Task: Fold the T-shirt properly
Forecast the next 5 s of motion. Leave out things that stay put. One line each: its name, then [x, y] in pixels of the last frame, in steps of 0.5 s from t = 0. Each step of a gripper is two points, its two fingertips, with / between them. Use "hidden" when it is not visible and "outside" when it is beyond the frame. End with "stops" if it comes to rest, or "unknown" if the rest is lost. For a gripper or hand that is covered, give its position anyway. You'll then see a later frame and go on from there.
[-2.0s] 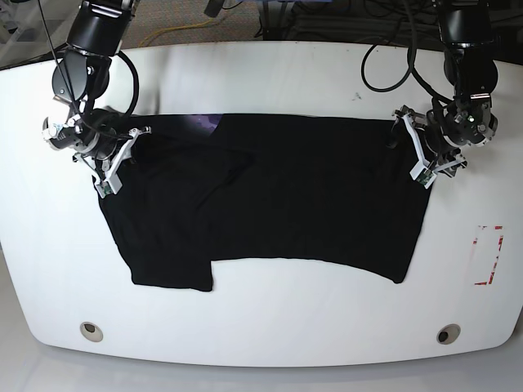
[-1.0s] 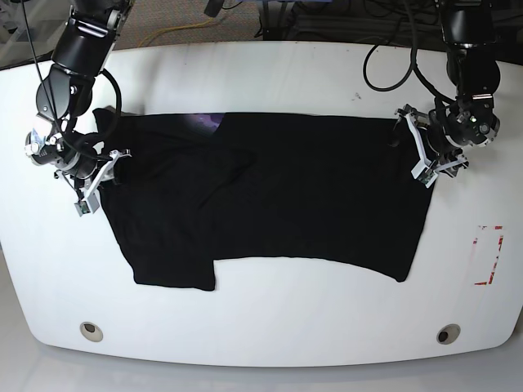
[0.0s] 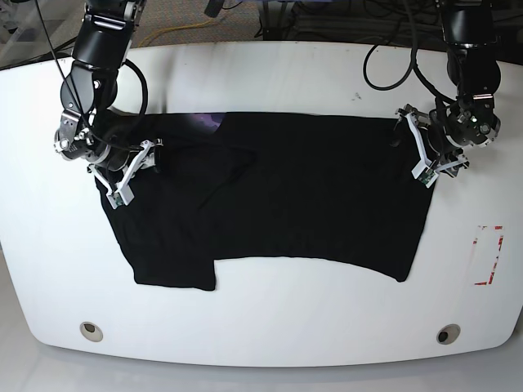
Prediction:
black T-shirt: [263, 192] [264, 193] [265, 193] [265, 194] [271, 192] [278, 189] [279, 189] [278, 180] [272, 154] [269, 136] [269, 134]
robot's left gripper: [420, 155]/[393, 136] [420, 155]/[393, 136] [420, 155]/[393, 136] [420, 154]/[393, 135] [437, 158]/[408, 143] [460, 172]/[429, 162] [467, 167]/[436, 160] [439, 163]/[435, 162] [440, 117]/[437, 116] [458, 101]/[426, 87] [462, 127]/[427, 110]
robot's right gripper: [163, 171]/[139, 177] [150, 181]/[149, 181] [140, 200]/[138, 200] [127, 212]/[124, 212] [111, 188]/[84, 191] [118, 137]/[89, 138] [136, 128]/[109, 128] [134, 131]/[133, 131] [119, 100]/[117, 101] [114, 83]/[80, 90] [114, 136]/[79, 144]

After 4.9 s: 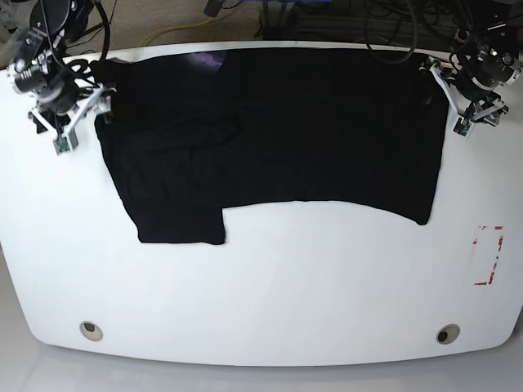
black T-shirt: [269, 134] [269, 134] [269, 134] [269, 134] [269, 134] [269, 134] [269, 135] [270, 137] [266, 107] [261, 89] [255, 89]
robot's left gripper: [462, 119]/[427, 102] [475, 165]/[438, 156] [475, 179]/[439, 173] [481, 191]/[446, 185] [452, 222]/[420, 218] [413, 221]/[412, 220] [426, 220]/[425, 220] [448, 201]/[447, 200] [443, 139]/[442, 138] [440, 111]/[439, 110] [447, 129]/[413, 107]
robot's right gripper: [108, 121]/[71, 129] [102, 188]/[77, 190] [134, 222]/[113, 221] [158, 219]/[142, 218] [157, 215]/[156, 215] [157, 214]/[156, 214] [154, 224]/[153, 224] [117, 209]/[116, 209] [116, 150]/[115, 151] [121, 116]/[121, 117] [122, 123]/[94, 131]

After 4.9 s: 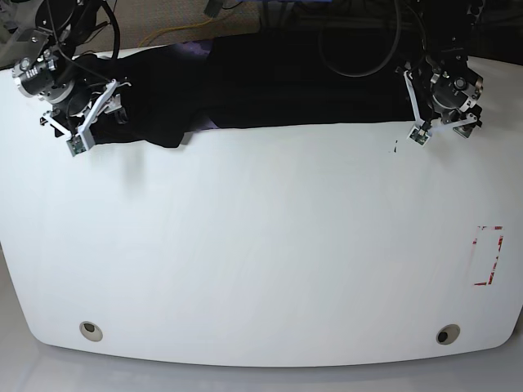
black T-shirt: [254, 87] [259, 97] [263, 107] [266, 149] [266, 149] [269, 149] [275, 148] [265, 147] [242, 148] [230, 149] [224, 149]
robot's left gripper: [444, 124]/[410, 102] [428, 111]/[403, 93] [418, 129]/[396, 111] [426, 179]/[403, 164] [463, 191]/[425, 182] [447, 161]/[412, 156] [425, 160]/[419, 160] [409, 170]/[406, 169] [313, 170]/[311, 167] [286, 176]/[269, 150] [325, 203]/[298, 171]
robot's right gripper: [123, 120]/[95, 129] [156, 116]/[130, 127] [159, 131]/[133, 137] [156, 162]/[131, 167] [157, 159]/[132, 164] [162, 160]/[137, 165] [169, 161]/[144, 165] stops

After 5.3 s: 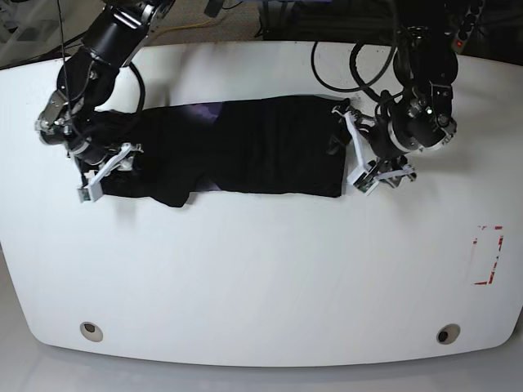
black T-shirt: [220, 149] [222, 148] [220, 149] [201, 150] [195, 154] [190, 158] [190, 161] [208, 163] [237, 163] [250, 163] [250, 163]
robot's left gripper: [351, 177]/[325, 154] [333, 141]/[332, 140] [330, 142]/[329, 142] [311, 152]/[311, 152] [256, 160]/[255, 160] [245, 155]/[244, 155] [244, 155]/[244, 154] [247, 156]/[246, 156] [309, 182]/[309, 181] [354, 177]/[354, 177] [322, 182]/[322, 182]
robot's right gripper: [147, 171]/[122, 171] [107, 179]/[86, 174] [132, 169]/[114, 163] [112, 162]/[109, 161] [106, 181]/[102, 181] [171, 177]/[168, 178] [214, 187]/[187, 196] [203, 178]/[166, 195] [227, 145]/[193, 169] [272, 134]/[242, 167] [291, 144]/[262, 175]

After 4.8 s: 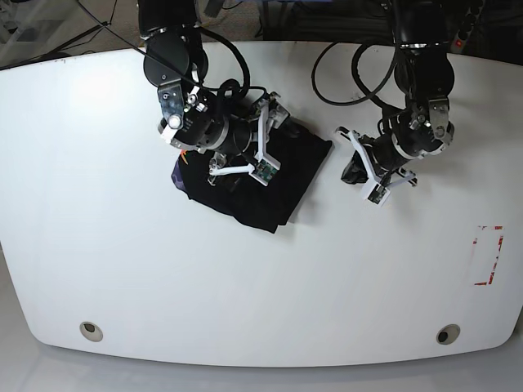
black T-shirt: [250, 163] [249, 162] [244, 164] [238, 164] [237, 163] [237, 163] [236, 161] [242, 160] [271, 155] [318, 153] [354, 155]
robot's left gripper: [348, 185]/[347, 185] [320, 177]/[320, 176] [305, 168]/[305, 168] [297, 167]/[297, 167] [329, 194]/[329, 194] [321, 199]/[321, 198] [256, 179]/[256, 178] [282, 174]/[281, 174] [310, 208]/[310, 208] [320, 209]/[302, 194] [341, 194]/[315, 181]
robot's right gripper: [291, 141]/[262, 173] [285, 156]/[274, 167] [280, 174]/[278, 176] [305, 159]/[303, 161] [310, 161]/[290, 184] [215, 216]/[188, 230] [175, 204]/[161, 210] [177, 197]/[164, 203] [185, 176]/[172, 185] [285, 117]/[274, 130] [270, 138]/[258, 149]

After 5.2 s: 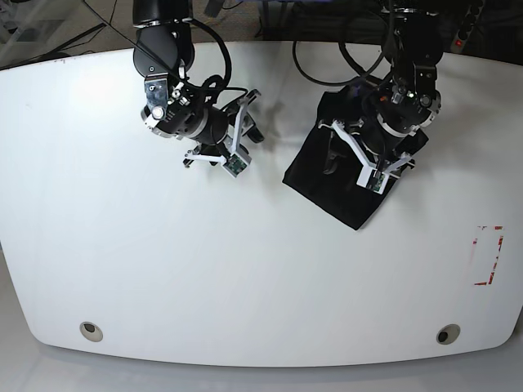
black T-shirt: [354, 155] [369, 167] [489, 156] [512, 143] [521, 137] stops
robot's left gripper: [354, 189]/[328, 178] [381, 179]/[358, 172] [502, 160]/[481, 162] outside [486, 223]/[461, 217] [421, 156]/[394, 150] [397, 68]/[369, 62] outside outside outside [374, 4]/[354, 5]
robot's right gripper: [259, 142]/[246, 153] [254, 142]/[241, 153] [253, 146]/[240, 158] [248, 151]/[235, 163] [199, 210]/[183, 219] [155, 158]/[139, 162] [145, 83]/[130, 85] outside outside [185, 16]/[174, 15] [194, 17]/[182, 18]

